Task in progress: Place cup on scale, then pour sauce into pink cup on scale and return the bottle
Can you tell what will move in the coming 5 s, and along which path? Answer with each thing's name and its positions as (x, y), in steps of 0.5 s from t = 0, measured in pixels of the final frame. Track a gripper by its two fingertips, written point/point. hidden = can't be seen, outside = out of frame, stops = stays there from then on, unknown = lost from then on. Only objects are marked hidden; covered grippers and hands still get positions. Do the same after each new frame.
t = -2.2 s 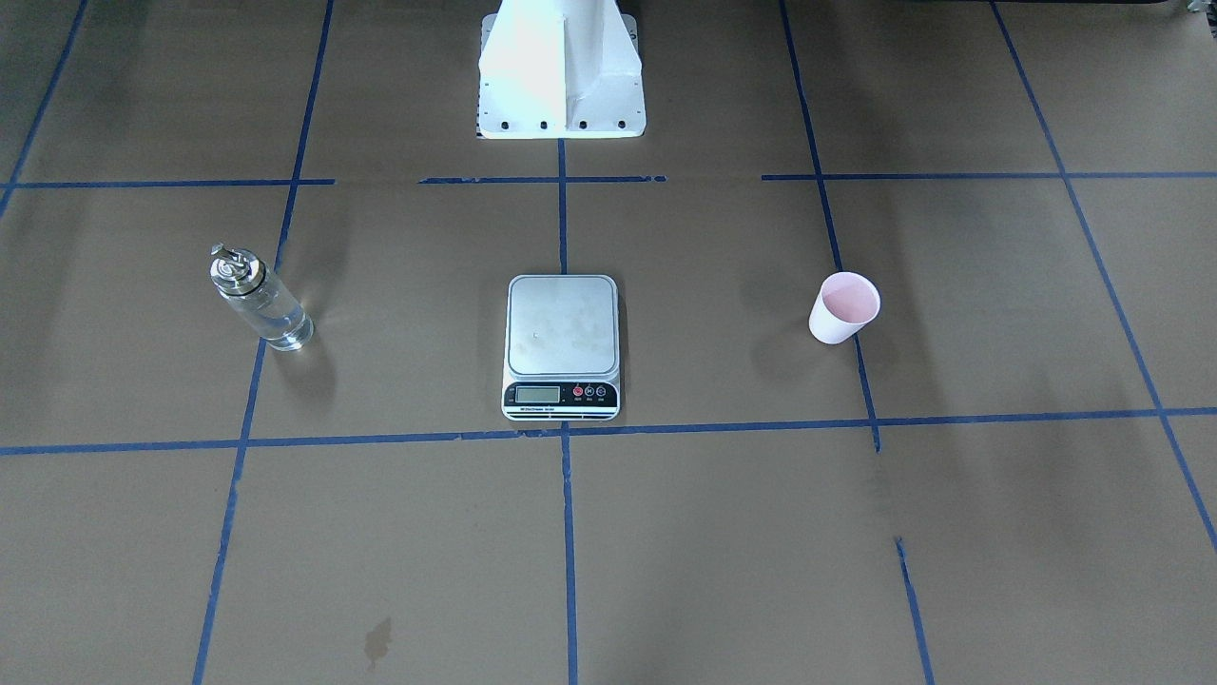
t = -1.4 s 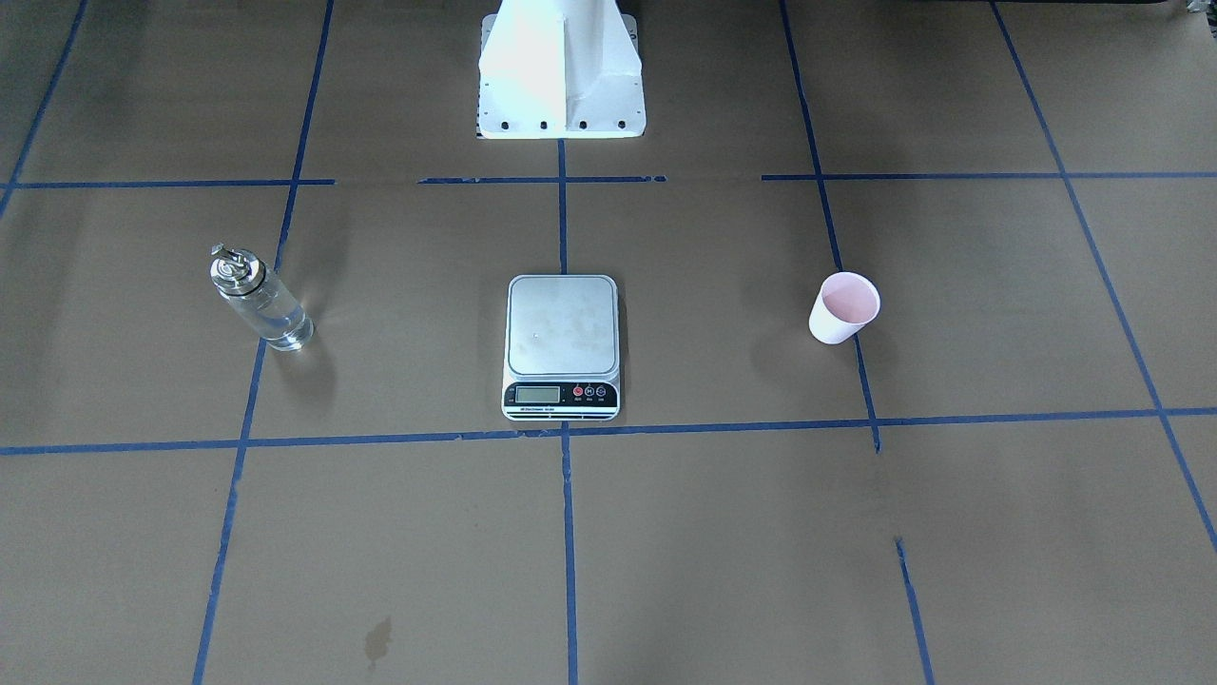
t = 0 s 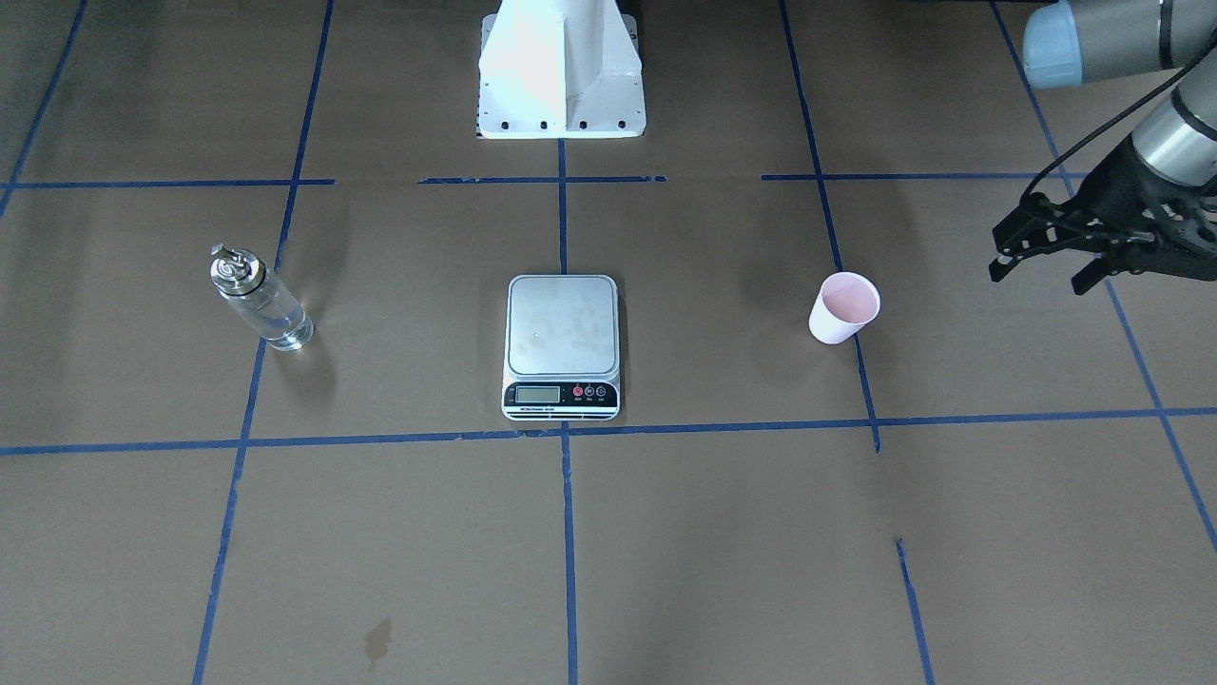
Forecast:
pink cup: (844, 306) (844, 306) (844, 306) (844, 306) (844, 306) (844, 306) (842, 299) (837, 285) (767, 249) (688, 260) (608, 283)
robot's left gripper: (1074, 288)/(997, 275) (965, 296)/(902, 300) (925, 303)/(866, 311) (914, 299)/(855, 307) (905, 299)/(848, 306) (892, 298)/(844, 304) (871, 302)/(858, 304) (863, 285)/(861, 285) (802, 241)/(800, 241) (661, 242)/(658, 243) (603, 270)/(601, 271)

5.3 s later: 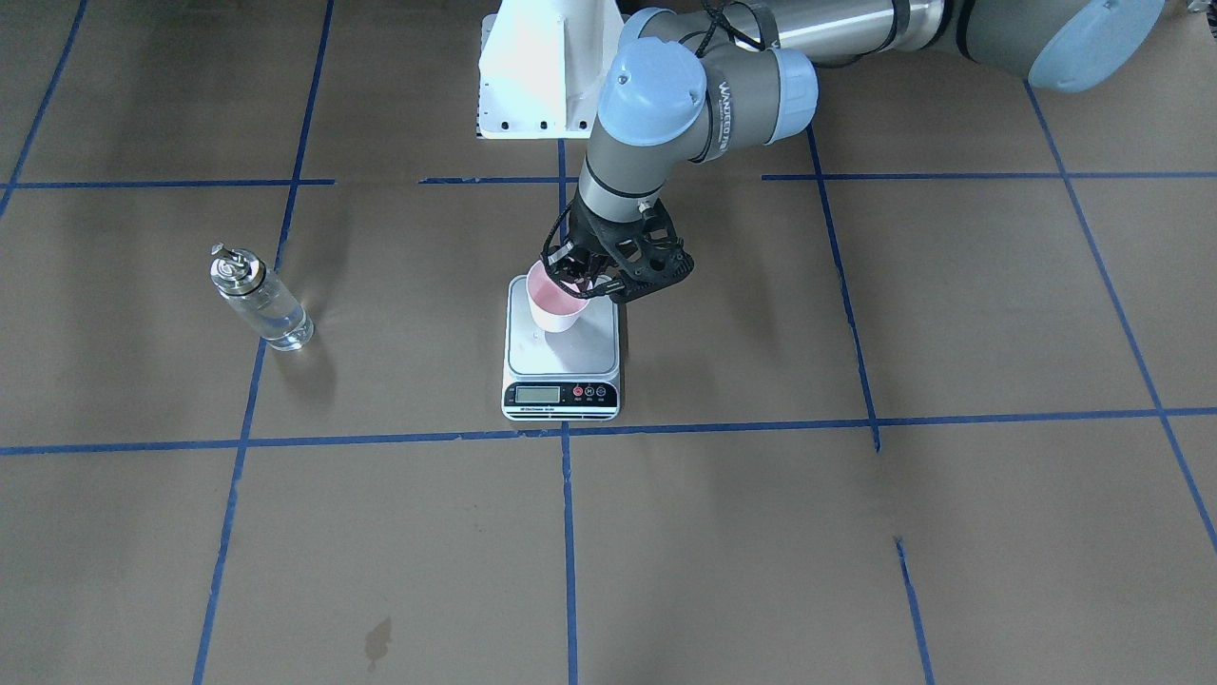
robot's left gripper: (583, 284)/(581, 285) (581, 291)/(579, 291) (596, 291)/(580, 297) (655, 250)/(588, 264) (737, 246)/(664, 254) (876, 237)/(793, 235) (971, 253)/(879, 246) (1011, 262)/(918, 251) (1015, 265)/(922, 255) (1017, 267)/(925, 257) (1019, 272)/(927, 263)
robot's right gripper: outside outside outside outside (124, 161)/(41, 164) (239, 136)/(162, 141) (265, 158)/(189, 166) (270, 204)/(198, 215) (270, 228)/(198, 238) (295, 239)/(223, 250) (295, 254)/(223, 263)

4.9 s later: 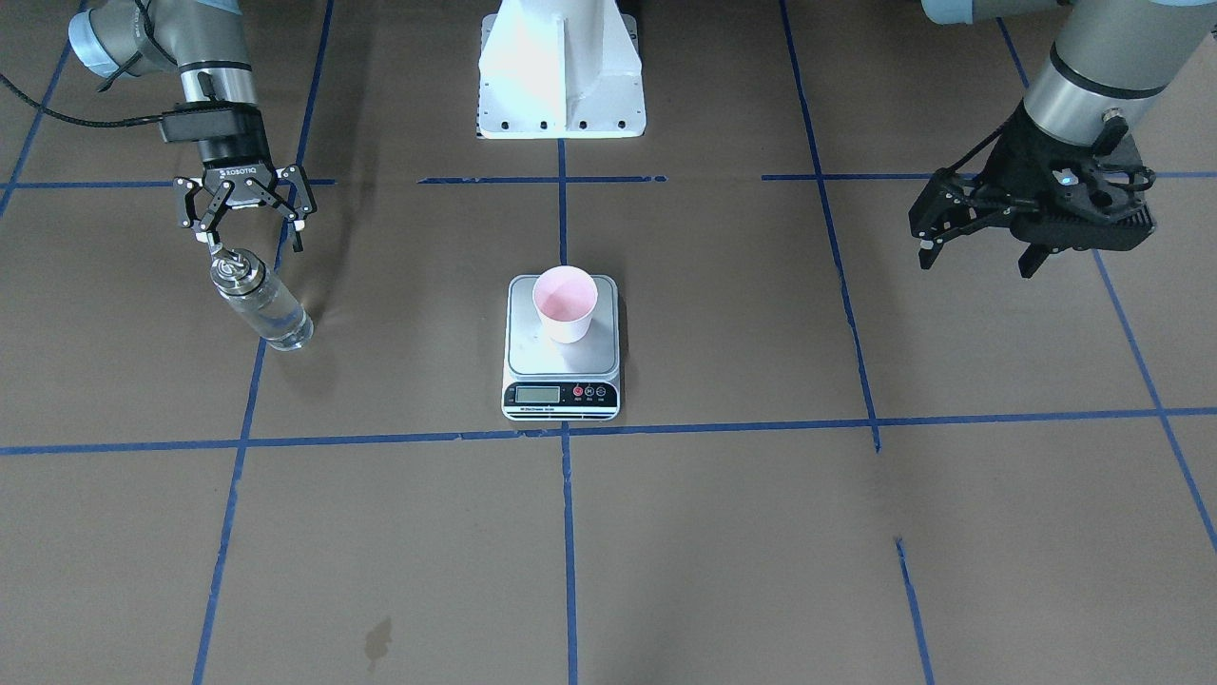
clear glass bottle with metal spout: (262, 299) (262, 299) (262, 299) (262, 299) (262, 299) (262, 299) (262, 299) (266, 296) (273, 290) (281, 285) (298, 281)
robot's left gripper: (1019, 271)/(927, 262) (1021, 280)/(929, 271) (1023, 283)/(931, 274) (1022, 283)/(931, 275) (1022, 283)/(930, 274) (1021, 281)/(929, 272) (1021, 281)/(929, 272) (1021, 282)/(929, 273) (1027, 281)/(934, 273) (1046, 278)/(951, 267) (1059, 278)/(963, 267)
robot's right gripper: (297, 252)/(225, 262) (287, 261)/(214, 270) (300, 277)/(228, 286) (295, 286)/(222, 294) (304, 290)/(230, 299) (305, 308)/(231, 315) (301, 314)/(226, 321) (301, 320)/(243, 326) (308, 315)/(254, 324) (307, 305)/(248, 316) (332, 308)/(269, 316)

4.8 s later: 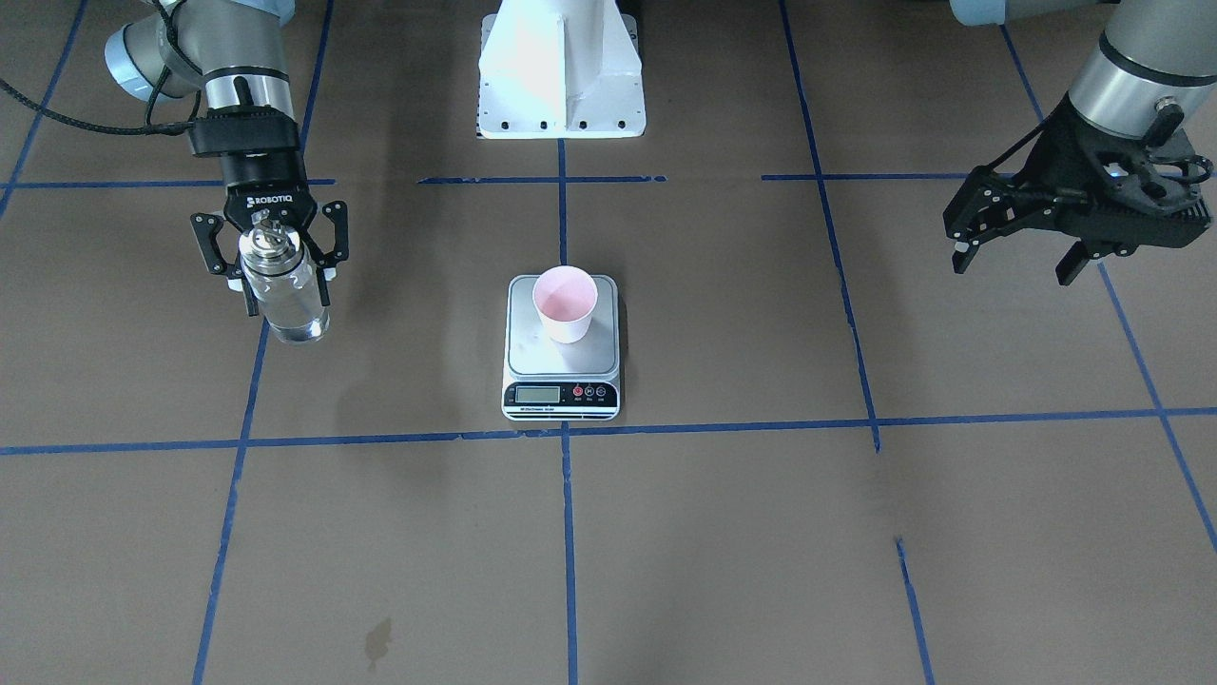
clear glass bottle with metal spout: (285, 282) (313, 280) (341, 279) (367, 282) (387, 296) (406, 308) (413, 307) (421, 301) stops
robot's left gripper: (1057, 278)/(960, 267) (1075, 279)/(977, 268) (1178, 289)/(1072, 273) outside/(1155, 295) outside outside outside outside stops
robot's right gripper: (324, 305)/(262, 314) (340, 315)/(276, 320) (355, 316)/(294, 316) (396, 302)/(346, 293) (409, 310)/(367, 298) (425, 333)/(390, 317) (425, 333)/(398, 313) (426, 326)/(407, 303) (439, 324)/(427, 299) stops

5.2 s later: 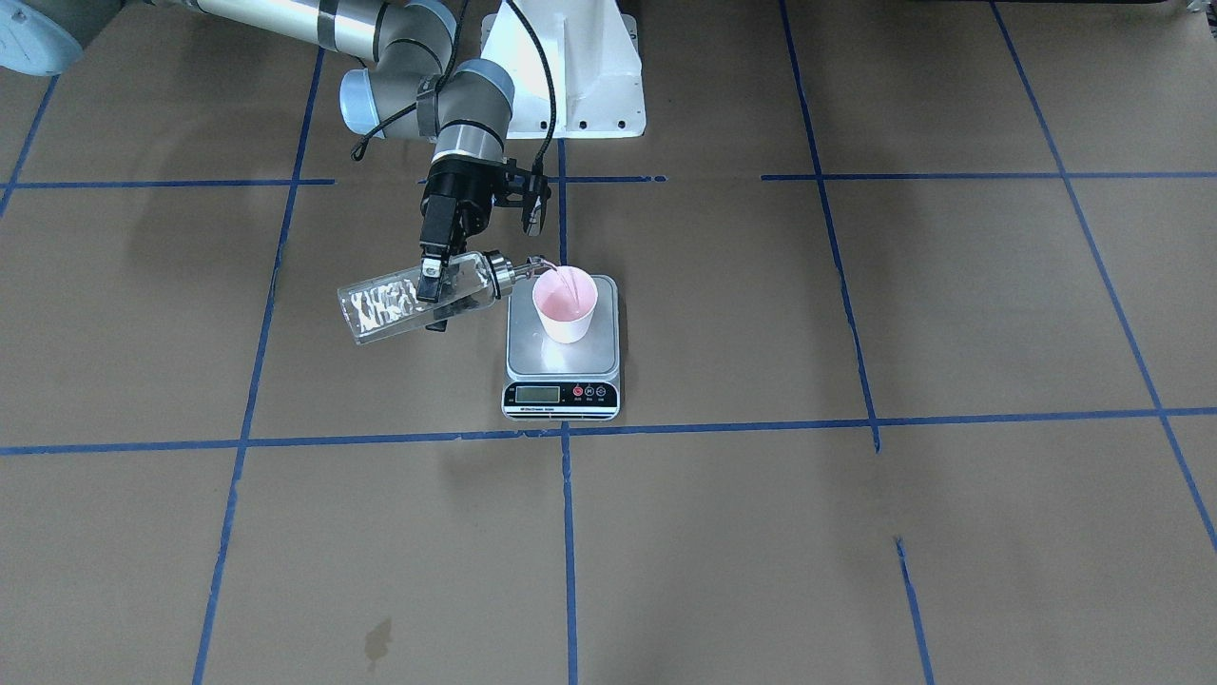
clear glass bottle with metal spout: (430, 297) (427, 297) (426, 297) (427, 297) (428, 297) (437, 298) (447, 299) (398, 289) (345, 286) (284, 294) (249, 305)
robot's right gripper: (435, 325)/(429, 298) (434, 325)/(428, 298) (433, 325)/(426, 299) (433, 325)/(425, 300) (438, 324)/(425, 298) (448, 323)/(427, 300) (470, 322)/(432, 307) (444, 310)/(390, 304) (369, 311)/(308, 310) (306, 322)/(244, 324) (281, 331)/(223, 332)

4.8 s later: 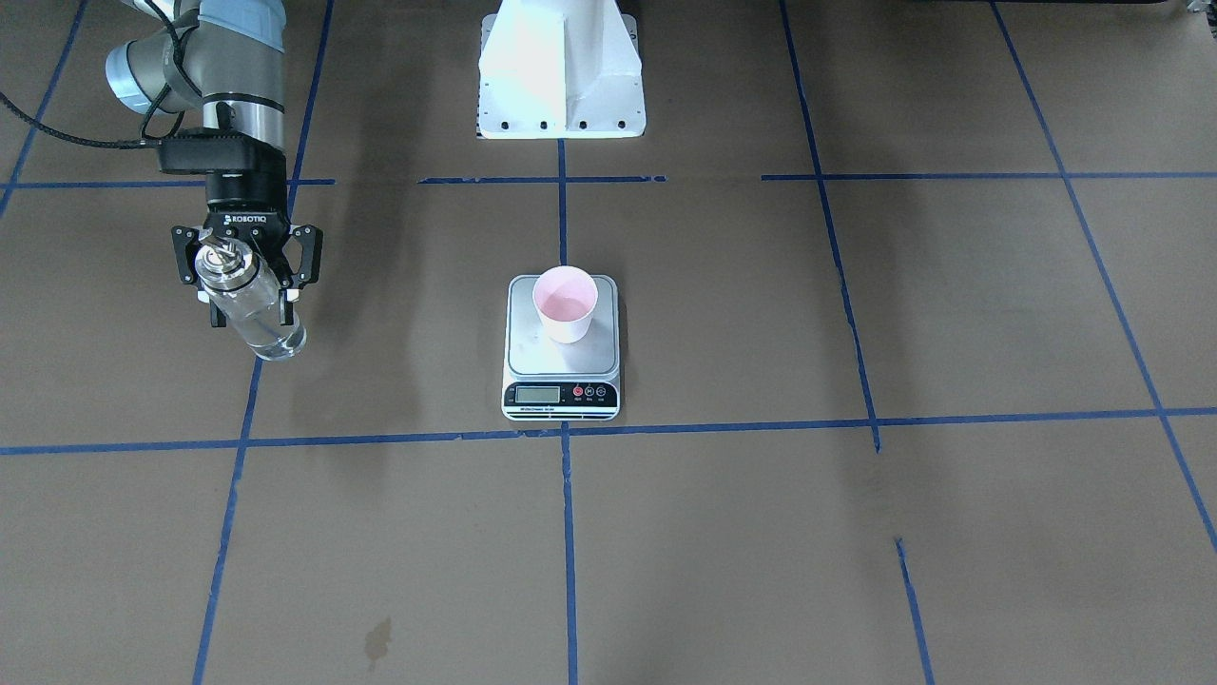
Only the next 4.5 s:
clear glass bottle with metal spout: (251, 299) (246, 313) (240, 319) (235, 324) (231, 329) (228, 332) (225, 334) stops
robot's right gripper: (286, 324)/(227, 326) (282, 337)/(224, 338) (270, 343)/(216, 345) (268, 346)/(214, 347) (262, 353)/(209, 354) (259, 357)/(206, 357) (256, 359)/(202, 358) (258, 359)/(203, 359) (270, 353)/(193, 353) (267, 352)/(190, 351)

